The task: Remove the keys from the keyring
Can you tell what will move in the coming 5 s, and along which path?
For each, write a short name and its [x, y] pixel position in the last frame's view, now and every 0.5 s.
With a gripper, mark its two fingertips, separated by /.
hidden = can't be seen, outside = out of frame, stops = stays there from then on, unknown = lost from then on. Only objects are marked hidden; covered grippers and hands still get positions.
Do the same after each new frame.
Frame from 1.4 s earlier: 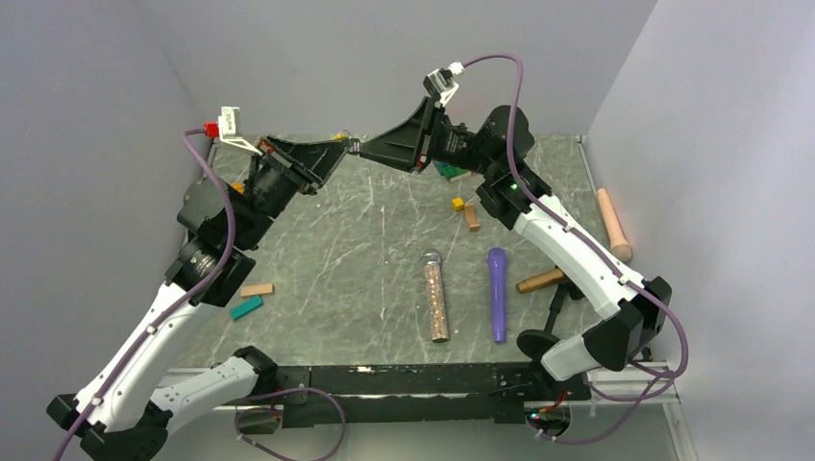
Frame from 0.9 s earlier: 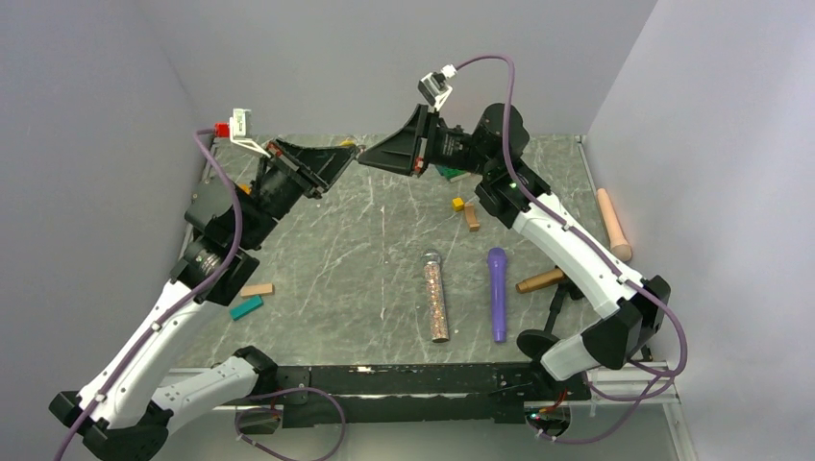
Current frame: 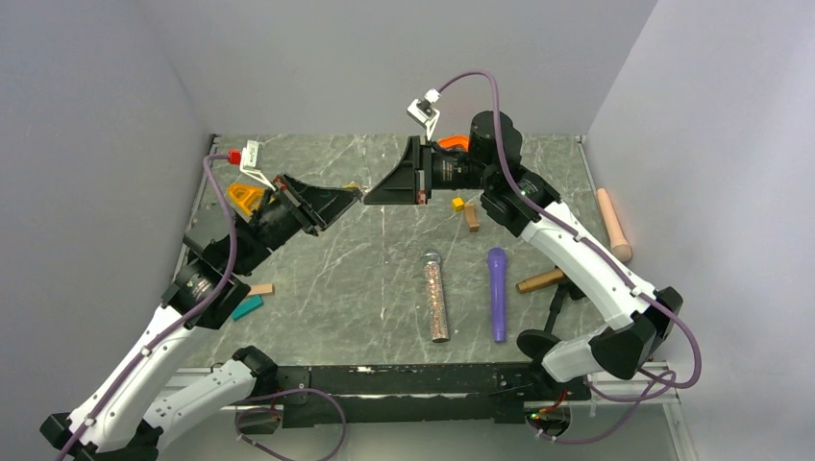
small yellow-headed key: [352, 188] [353, 182] [355, 176] [357, 184] [356, 209] [345, 257] hidden hidden [299, 259] stops
small metal keyring: [363, 194] [368, 183] [372, 172] [379, 180] [392, 202] [413, 228] hidden hidden hidden hidden hidden
robot's left gripper: [358, 189]/[358, 189] [359, 198]/[359, 198] [360, 178]/[360, 178] [364, 180]/[364, 180] [364, 210]/[364, 210] [347, 256]/[347, 256] [330, 251]/[330, 251] [308, 250]/[308, 250] [292, 258]/[296, 255] [279, 226]/[307, 205] [285, 246]/[311, 227]
robot's right gripper: [365, 197]/[365, 197] [378, 192]/[378, 192] [374, 173]/[374, 173] [378, 181]/[378, 181] [395, 208]/[395, 208] [414, 232]/[414, 232] [419, 235]/[419, 235] [420, 236]/[420, 236] [419, 234]/[419, 234] [413, 227]/[413, 227] [405, 238]/[405, 238]

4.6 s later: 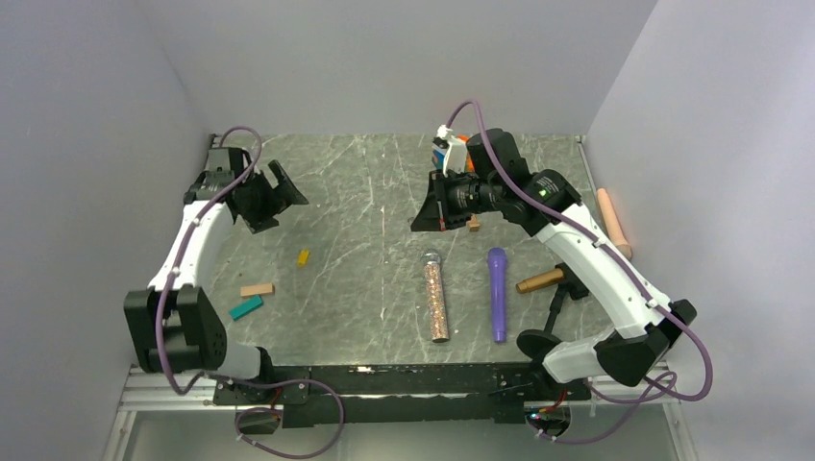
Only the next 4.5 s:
robot's left gripper: [279, 222]/[306, 202] [284, 252]/[311, 233] [287, 276]/[312, 254] [288, 277]/[312, 254] [288, 267]/[313, 246] [288, 255]/[314, 235] [279, 218]/[308, 203] [262, 202]/[294, 190] [238, 215]/[275, 207] [250, 250]/[286, 240]
robot's right gripper: [413, 227]/[413, 227] [400, 244]/[400, 244] [383, 259]/[383, 259] [378, 259]/[387, 259] [382, 250]/[398, 248] [393, 234]/[423, 227] [417, 241]/[449, 232] [436, 237]/[468, 231] [454, 233]/[486, 235] [463, 258]/[497, 259]

